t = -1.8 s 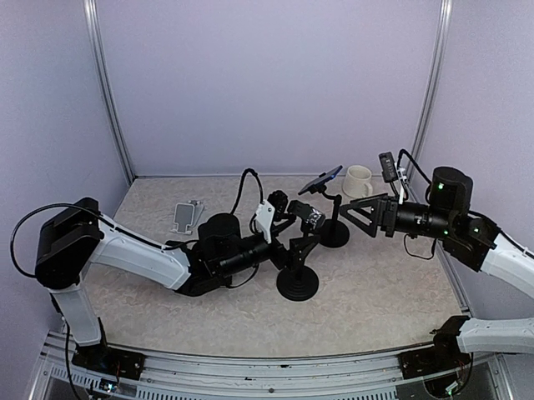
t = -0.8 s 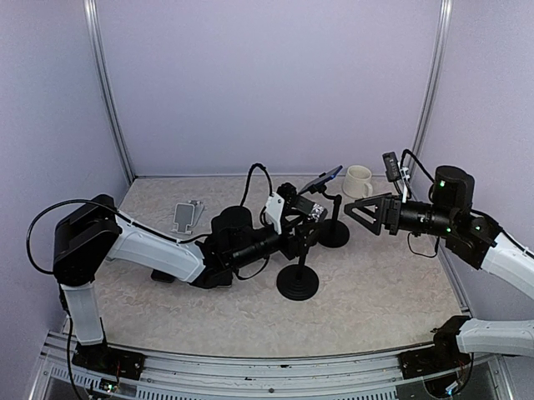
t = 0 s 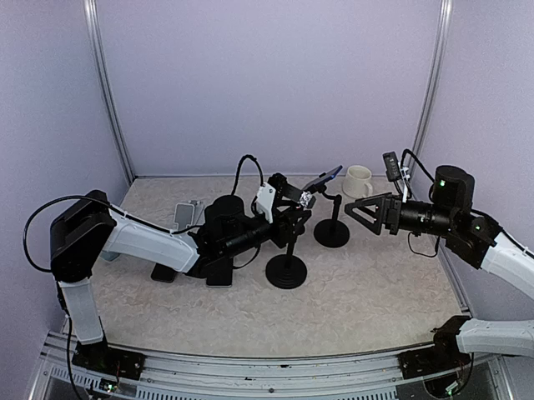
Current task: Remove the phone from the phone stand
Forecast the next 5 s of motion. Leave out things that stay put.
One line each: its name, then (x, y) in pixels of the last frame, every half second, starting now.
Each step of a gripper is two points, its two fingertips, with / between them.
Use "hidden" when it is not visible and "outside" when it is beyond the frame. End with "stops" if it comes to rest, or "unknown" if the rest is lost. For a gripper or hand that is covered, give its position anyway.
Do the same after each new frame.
tall black phone stand with clamp: (290, 241) (263, 210) (241, 190) (232, 188) (229, 192) stops
robot's left gripper: (298, 204)/(309, 213) (268, 174)/(279, 181) (236, 154)/(247, 158) (226, 154)/(236, 157) (224, 159)/(236, 162) (214, 160)/(240, 166) (203, 174)/(232, 177) (184, 170)/(218, 167) (171, 176)/(206, 169) (163, 179)/(198, 171) (159, 181)/(195, 173)
robot's right gripper: (346, 208)/(357, 203) (343, 210)/(354, 205) (338, 209)/(351, 204) (337, 209)/(350, 205) (337, 208)/(349, 204) (336, 205)/(348, 202) (349, 186)/(367, 191) (340, 175)/(363, 191) (327, 163)/(348, 180) (321, 171)/(336, 184) (326, 176)/(332, 181)

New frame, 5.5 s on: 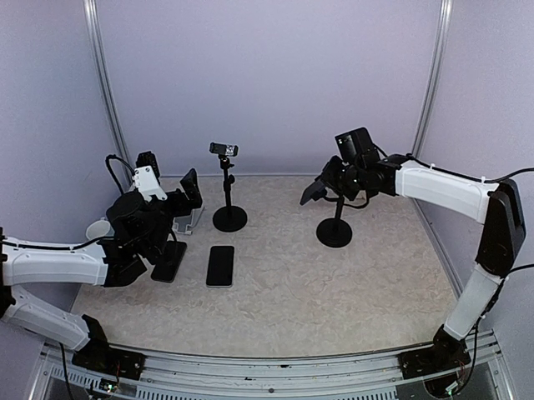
short black phone stand: (333, 219) (331, 227) (312, 229) (305, 242) (309, 259) stops
blue-edged smartphone: (321, 185) (319, 197) (308, 204) (303, 221) (304, 242) stops
robot's left gripper: (159, 179)/(194, 171) (167, 179)/(202, 178) (172, 193)/(206, 200) (219, 221)/(250, 242) (266, 250)/(295, 275) (287, 250)/(317, 273) (286, 250)/(314, 267) stops
robot's right gripper: (326, 178)/(329, 181) (328, 189)/(331, 190) (320, 191)/(322, 192) (317, 209)/(318, 209) (314, 230)/(316, 229) (313, 231)/(315, 230) (312, 232)/(313, 231) (311, 232)/(316, 227) (324, 254)/(330, 256) (315, 249)/(319, 251) (311, 254)/(312, 254)

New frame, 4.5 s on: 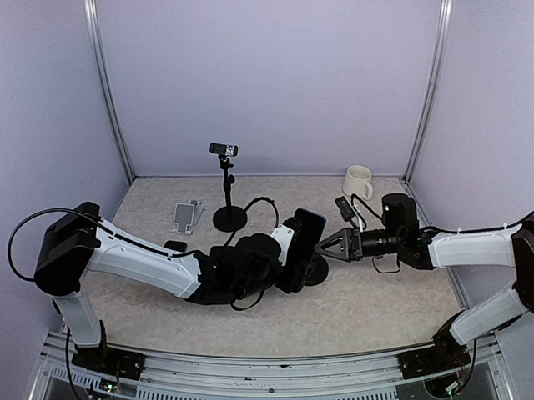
short black phone stand: (309, 260) (309, 260) (308, 259) (307, 257) (307, 257) (307, 257) (308, 257) (305, 249) (296, 231) (287, 213) (286, 208)
blue-edged smartphone: (305, 242) (305, 242) (303, 241) (300, 239) (299, 238) (300, 239) (314, 247) (303, 246) (252, 225) (227, 228) (223, 230)
robot's left gripper: (290, 253)/(313, 265) (289, 253)/(312, 264) (288, 252)/(311, 262) (285, 251)/(309, 260) (285, 250)/(308, 259) (289, 252)/(307, 263) (307, 260)/(322, 275) (307, 262)/(321, 282) (251, 240)/(268, 254) (226, 241)/(246, 252) (220, 244)/(241, 252)
robot's right gripper: (315, 249)/(318, 251) (311, 254)/(312, 254) (310, 253)/(311, 252) (312, 251)/(313, 251) (313, 250)/(315, 250) (314, 251)/(315, 250) (315, 251)/(316, 250) (311, 244)/(313, 244) (299, 216)/(301, 216) (286, 198)/(288, 199) (284, 193)/(288, 195)

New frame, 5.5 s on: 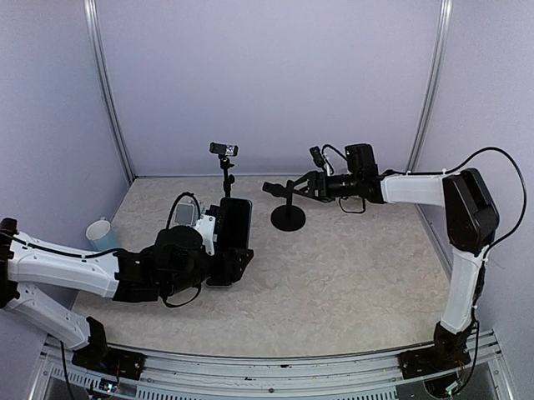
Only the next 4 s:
blue-edged smartphone: (234, 231) (266, 238) (285, 253) (288, 262) (288, 267) stops
robot's left gripper: (228, 247)/(251, 253) (258, 259)/(284, 260) (276, 273)/(301, 273) (276, 277)/(300, 276) (277, 278)/(302, 277) (273, 279)/(304, 278) (269, 272)/(303, 274) (234, 218)/(269, 217) (169, 214)/(197, 206)
robot's right gripper: (290, 189)/(301, 193) (317, 191)/(329, 195) (327, 211)/(340, 213) (330, 212)/(342, 214) (330, 212)/(342, 214) (330, 212)/(342, 214) (332, 210)/(344, 212) (349, 202)/(363, 203) (365, 216)/(382, 216)

